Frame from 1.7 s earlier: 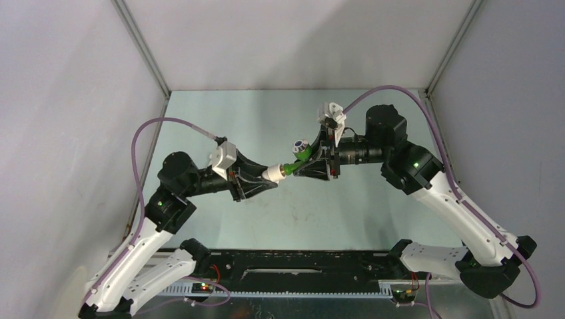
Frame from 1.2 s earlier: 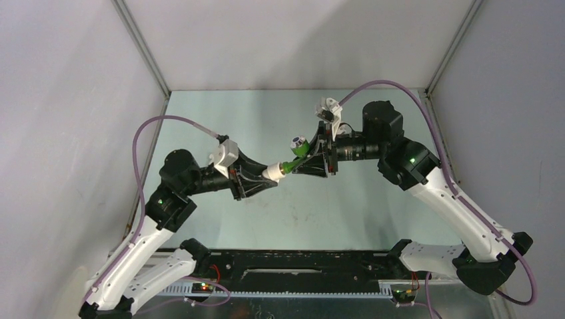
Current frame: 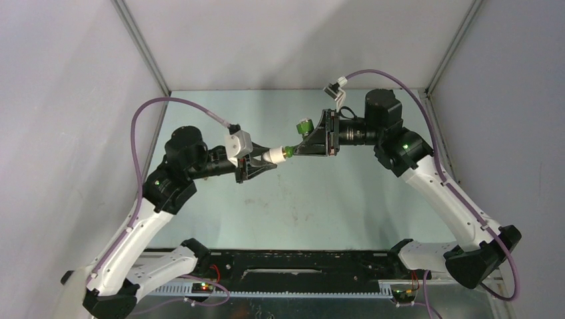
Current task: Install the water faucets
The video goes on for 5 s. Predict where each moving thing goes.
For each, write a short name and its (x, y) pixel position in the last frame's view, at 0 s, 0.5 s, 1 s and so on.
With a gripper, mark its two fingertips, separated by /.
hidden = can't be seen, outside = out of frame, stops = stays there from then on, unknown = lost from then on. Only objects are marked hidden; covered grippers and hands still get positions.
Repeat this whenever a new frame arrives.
green faucet: (304, 143) (303, 141) (303, 144) (302, 143) (304, 141) (304, 139) (303, 141) (305, 144) (319, 138) (326, 138) (324, 136)
white elbow fitting: (275, 156) (273, 152) (273, 153) (272, 150) (275, 146) (275, 146) (275, 148) (277, 150) (287, 141) (294, 143) (293, 141)
robot's left gripper: (275, 155)/(277, 163) (272, 150)/(274, 158) (270, 149)/(271, 157) (268, 144)/(269, 151) (268, 137)/(268, 143) (268, 138)/(267, 143) (267, 136)/(266, 142) (274, 130)/(268, 151) (260, 133)/(267, 158) (241, 125)/(270, 142) (269, 137)/(279, 128)
robot's right gripper: (293, 151)/(295, 151) (292, 150)/(294, 151) (292, 151)/(293, 155) (291, 149)/(292, 153) (292, 146)/(293, 150) (292, 146)/(293, 150) (293, 145)/(293, 149) (293, 149)/(294, 154) (308, 142)/(309, 146) (315, 144)/(316, 147) (314, 141)/(314, 143)

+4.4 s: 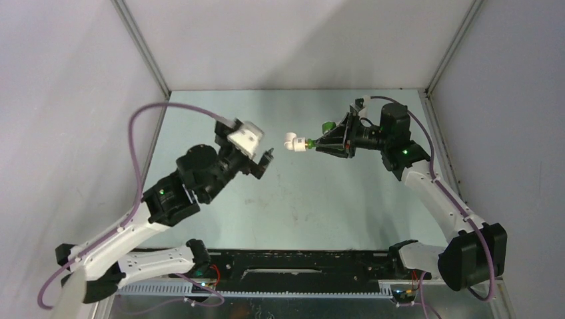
green faucet: (327, 138) (325, 137) (321, 136) (320, 136) (318, 140) (316, 144) (315, 140) (319, 136) (325, 135) stops
white elbow fitting: (294, 143) (293, 141) (289, 143) (289, 144) (288, 149) (288, 157) (287, 153) (288, 147) (294, 147) stops
robot's left gripper: (244, 126)/(271, 147) (265, 133)/(278, 126) (282, 138)/(282, 129) (289, 141)/(290, 138) (288, 143)/(291, 145) (284, 155)/(287, 165) (284, 150)/(283, 157) (264, 149)/(270, 174) (232, 126)/(262, 137) (280, 144)/(287, 132) (305, 149)/(305, 140)
robot's right gripper: (315, 143)/(316, 147) (314, 142)/(315, 144) (310, 141)/(310, 143) (309, 141)/(309, 144) (308, 144)/(308, 146) (304, 153)/(305, 155) (304, 148)/(304, 151) (307, 141)/(308, 145) (314, 140)/(314, 143) stops

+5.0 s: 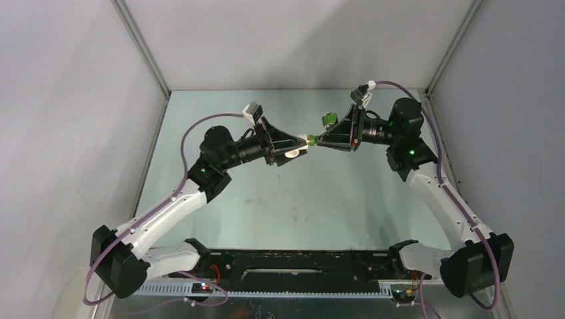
robot's left gripper: (306, 149)/(306, 142) (305, 145)/(308, 142) (294, 147)/(297, 158) (288, 136)/(288, 146) (284, 128)/(282, 147) (243, 129)/(265, 157) (259, 127)/(273, 123) (292, 146)/(290, 131) (298, 140)/(298, 136) (294, 147)/(297, 151) (286, 147)/(287, 154)
robot's right gripper: (317, 139)/(317, 141) (318, 136)/(318, 138) (311, 144)/(310, 146) (308, 146)/(308, 148) (307, 145)/(306, 147) (314, 138)/(315, 140) (315, 139)/(315, 141) (315, 139)/(315, 142) (316, 138)/(317, 140) (315, 143)/(315, 145) (310, 146)/(310, 148)

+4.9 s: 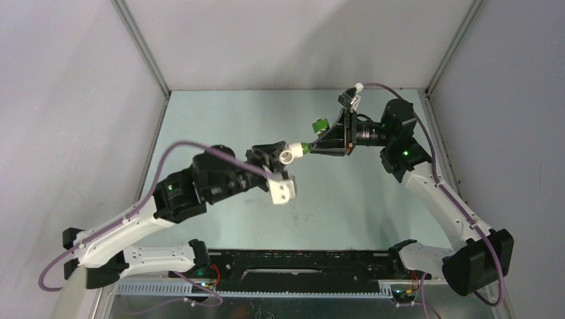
green faucet: (321, 139) (319, 135) (324, 138) (326, 170) (331, 185) (336, 192) stops
white elbow fitting: (291, 153) (290, 146) (296, 149) (305, 183) (310, 194) (313, 200) stops
white elbow fitting: hidden hidden hidden (340, 129) (340, 129) (340, 129) (340, 129) (337, 134) (314, 160) (290, 185) (275, 203)
robot's left gripper: (286, 148)/(288, 156) (278, 137)/(276, 142) (274, 128)/(268, 148) (259, 137)/(272, 165) (266, 132)/(284, 161) (247, 125)/(276, 144) (245, 149)/(271, 151) (247, 156)/(273, 156) (251, 160)/(275, 158) (253, 184)/(273, 174) (266, 191)/(281, 183)
robot's right gripper: (310, 146)/(310, 148) (308, 140)/(308, 142) (311, 140)/(312, 144) (318, 179)/(322, 181) (323, 189)/(332, 194) (339, 170)/(360, 173) (335, 129)/(355, 132) (337, 124)/(350, 124) (314, 152)/(320, 152) (281, 180)/(294, 174) (294, 186)/(305, 190)

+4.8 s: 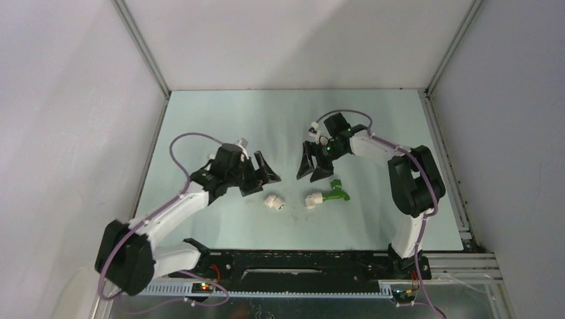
white elbow fitting: (275, 203) (275, 205) (276, 207) (277, 209) (278, 205) (278, 190) (278, 173) (277, 167) (276, 167) (247, 167) (199, 166)
robot's left gripper: (262, 187)/(279, 178) (265, 193)/(280, 189) (269, 208)/(279, 202) (272, 209)/(279, 203) (272, 207)/(280, 199) (257, 180)/(269, 171) (268, 178)/(271, 170) (277, 166)/(276, 161) (283, 166)/(283, 163) (246, 157)/(251, 154) (192, 170)/(199, 167)
robot's right gripper: (298, 177)/(309, 180) (290, 186)/(300, 191) (287, 199)/(295, 204) (285, 204)/(290, 207) (284, 202)/(284, 202) (283, 186)/(283, 186) (286, 165)/(286, 165) (284, 163)/(284, 163) (285, 162)/(285, 162) (297, 159)/(313, 158) (341, 151)/(362, 154)

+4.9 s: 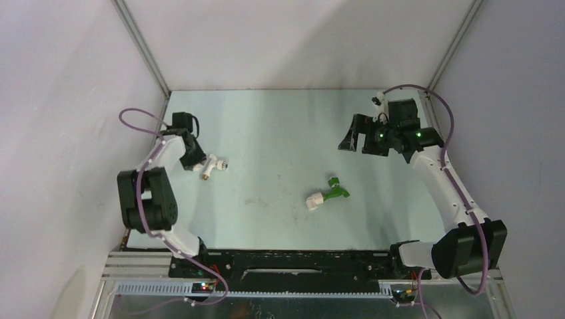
white elbow fitting: (198, 166) (213, 166) (227, 167) (248, 166) (241, 176) (243, 188) (256, 192) (264, 193) (271, 194) (265, 196) (261, 196)
white faucet: (214, 166) (223, 169) (233, 173) (244, 181) (248, 184) (258, 188) (269, 191) (276, 188) (282, 185) (283, 186) (285, 189)
robot's left gripper: (195, 167)/(202, 164) (195, 167)/(202, 164) (223, 168)/(230, 166) (262, 174)/(269, 171) (225, 173)/(232, 170) (251, 189)/(258, 186) (256, 193)/(262, 189) (267, 196)/(273, 192) (272, 195)/(277, 191) (272, 196)/(277, 191) (260, 198)/(265, 193)
robot's right gripper: (340, 147)/(361, 150) (340, 161)/(361, 165) (334, 159)/(352, 164) (303, 172)/(319, 178) (289, 175)/(303, 183) (284, 180)/(297, 189) (281, 184)/(294, 193) (274, 185)/(286, 195) (274, 180)/(281, 187) (276, 181)/(276, 181) (283, 186)/(287, 188)

